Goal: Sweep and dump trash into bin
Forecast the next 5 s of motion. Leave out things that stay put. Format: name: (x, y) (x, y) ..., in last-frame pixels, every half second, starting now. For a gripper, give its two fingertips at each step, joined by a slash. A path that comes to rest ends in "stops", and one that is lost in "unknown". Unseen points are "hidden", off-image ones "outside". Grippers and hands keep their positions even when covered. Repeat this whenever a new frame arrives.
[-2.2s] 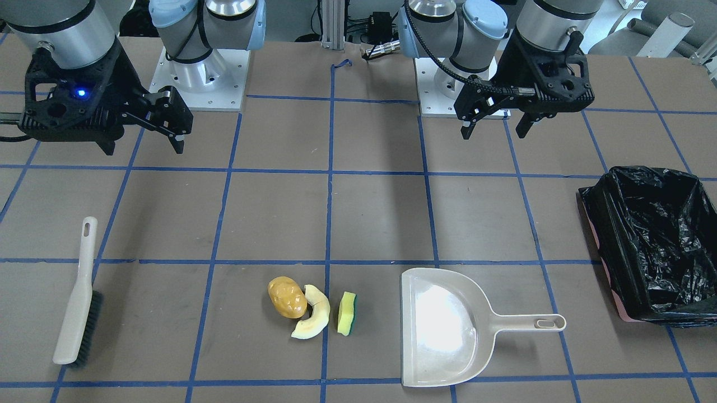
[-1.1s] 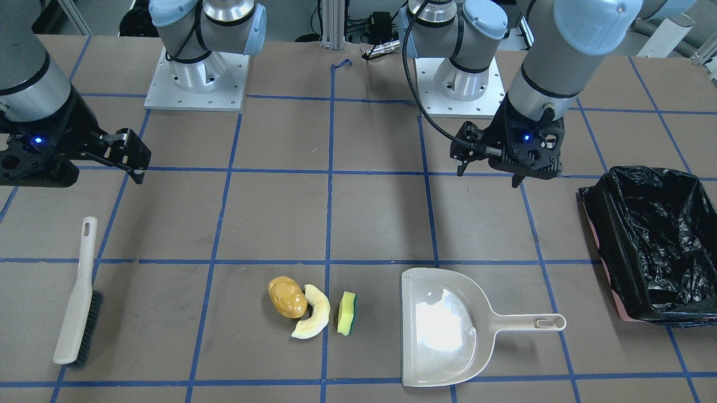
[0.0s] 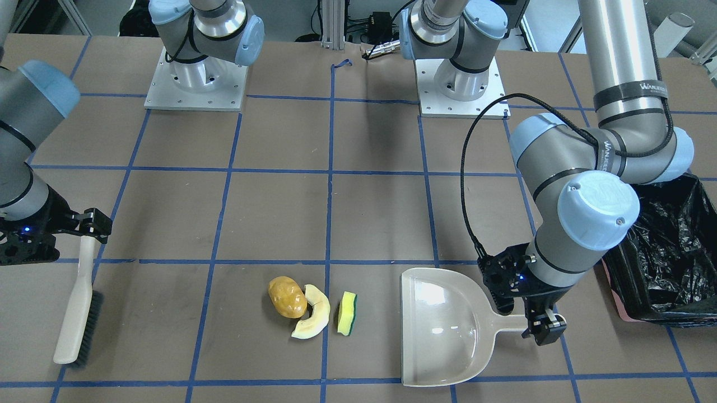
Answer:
white hand brush: (80, 300) (80, 300) (80, 300) (80, 300) (81, 300) (117, 288) (161, 273) (191, 262) (215, 253) (235, 249) (252, 253)
robot's left gripper: (524, 333)/(502, 287) (519, 348)/(510, 301) (526, 350)/(513, 303) (526, 345)/(514, 302) (529, 344)/(517, 302) (524, 335)/(519, 317) (524, 338)/(520, 322) (525, 338)/(521, 321) (523, 333)/(520, 317) (521, 330)/(518, 314) (519, 328)/(516, 312)
robot's right gripper: (105, 239)/(57, 243) (110, 244)/(65, 250) (106, 245)/(66, 251) (103, 242)/(78, 246) (95, 242)/(81, 244) (123, 228)/(109, 228) (182, 211)/(169, 210) (239, 196)/(227, 195) (262, 191)/(250, 188) (270, 192)/(258, 189) (284, 194)/(273, 191)

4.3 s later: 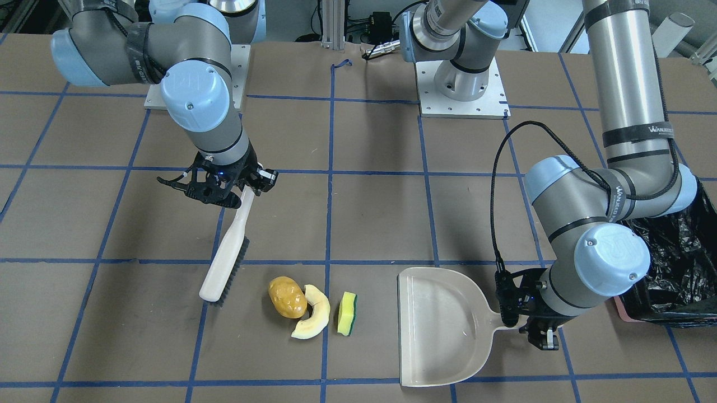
white hand brush: (229, 247) (246, 251) (263, 255) (281, 264) (303, 277) (332, 279) (361, 278) (390, 271) (357, 273) (307, 277) (244, 283)
white dustpan: (457, 326) (456, 324) (454, 321) (454, 320) (454, 320) (454, 320) (454, 320) (454, 320) (453, 320) (451, 321) (462, 312)
orange-brown potato: (287, 297) (289, 297) (291, 298) (304, 296) (327, 294) (358, 299) (391, 304) (428, 309) (436, 310) (437, 309) (452, 300)
pale yellow curved slice: (314, 312) (314, 312) (315, 312) (320, 316) (332, 322) (362, 329) (391, 335) (419, 340) (424, 341) (422, 340) (434, 330)
yellow-green sponge: (347, 313) (347, 313) (347, 313) (351, 316) (362, 323) (389, 335) (414, 348) (435, 363) (438, 366) (436, 367) (447, 358)
robot's right gripper: (260, 191)/(249, 188) (282, 193)/(271, 190) (288, 197)/(277, 194) (300, 207)/(288, 205) (323, 219)/(312, 217) (344, 221)/(332, 220) (368, 221)/(357, 221) (394, 212)/(383, 213) (406, 203)/(394, 204) (362, 196)/(349, 197) (260, 212)/(246, 212)

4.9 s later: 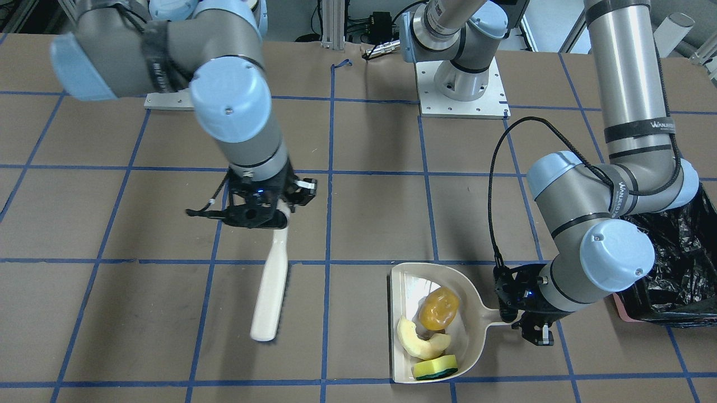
white hand brush: (271, 280) (178, 292) (85, 305) (48, 311) (65, 309) (82, 308) (82, 307) (83, 307) (83, 304) stops
white dustpan: (450, 321) (491, 290) (531, 258) (581, 235) (641, 221) (700, 206) (707, 205) (713, 205) (715, 209) (716, 214) (709, 213)
orange-brown potato: (438, 309) (485, 279) (532, 250) (587, 226) (649, 207) (711, 189) (676, 207) (642, 225) (632, 222) (630, 215) (630, 214)
pale yellow curved slice: (421, 339) (464, 308) (506, 276) (561, 252) (626, 235) (691, 218) (697, 220) (702, 222) (680, 240) (650, 261) (645, 264)
yellow-green sponge: (435, 367) (479, 337) (524, 306) (579, 282) (646, 264) (713, 246) hidden hidden hidden (674, 272) (673, 268)
robot's left gripper: (514, 326)/(511, 310) (527, 320)/(524, 304) (581, 287)/(577, 271) (667, 232)/(660, 217) outside outside outside outside outside outside outside
robot's right gripper: (294, 207)/(280, 206) (172, 224)/(158, 224) (74, 239)/(59, 239) (67, 249)/(52, 249) (86, 253)/(73, 252) (102, 251)/(89, 251) (102, 250)/(89, 250) (103, 250)/(90, 250) (103, 250)/(90, 250) (106, 251)/(86, 251) (108, 251)/(78, 252)

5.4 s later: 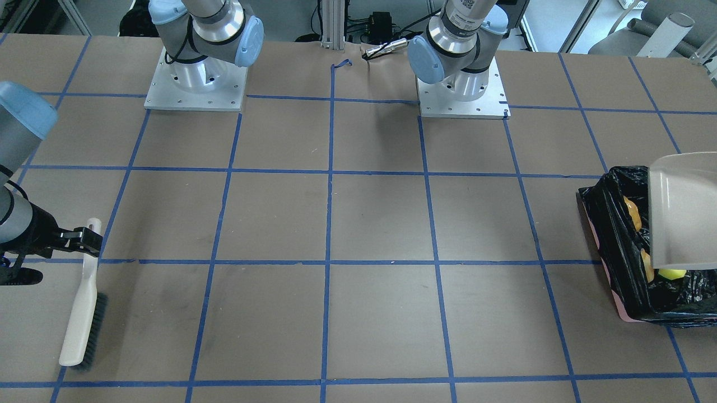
white dustpan: (702, 210) (623, 256) (544, 301) (498, 324) (485, 326) (472, 327) (469, 327) (467, 327) stops
robot's left gripper: outside outside (617, 318)/(611, 300) (559, 334)/(556, 317) (542, 338)/(540, 322) (538, 336)/(535, 320) (536, 334)/(533, 318) (533, 329)/(529, 313) stops
robot's right gripper: (97, 252)/(55, 253) (105, 227)/(51, 230) (158, 185)/(101, 190) (201, 155)/(145, 158) (202, 139)/(146, 142) (197, 107)/(137, 109) (194, 103)/(133, 105) (189, 121)/(130, 123) stops

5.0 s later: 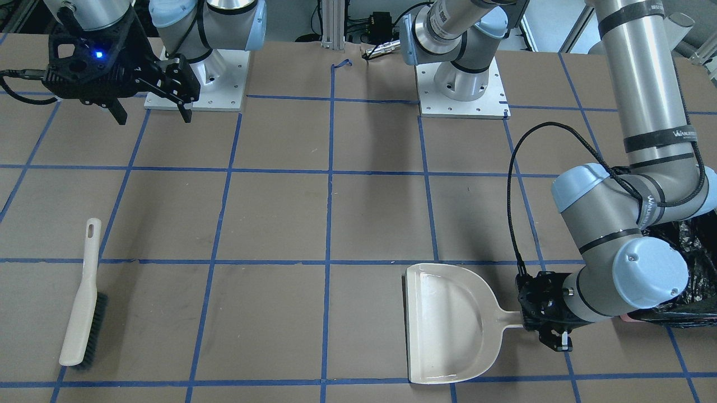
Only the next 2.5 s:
robot's left gripper: (530, 329)/(526, 312) (536, 340)/(528, 300) (553, 319)/(539, 269) (547, 244)/(523, 194) (537, 175)/(489, 141) (534, 150)/(480, 144)

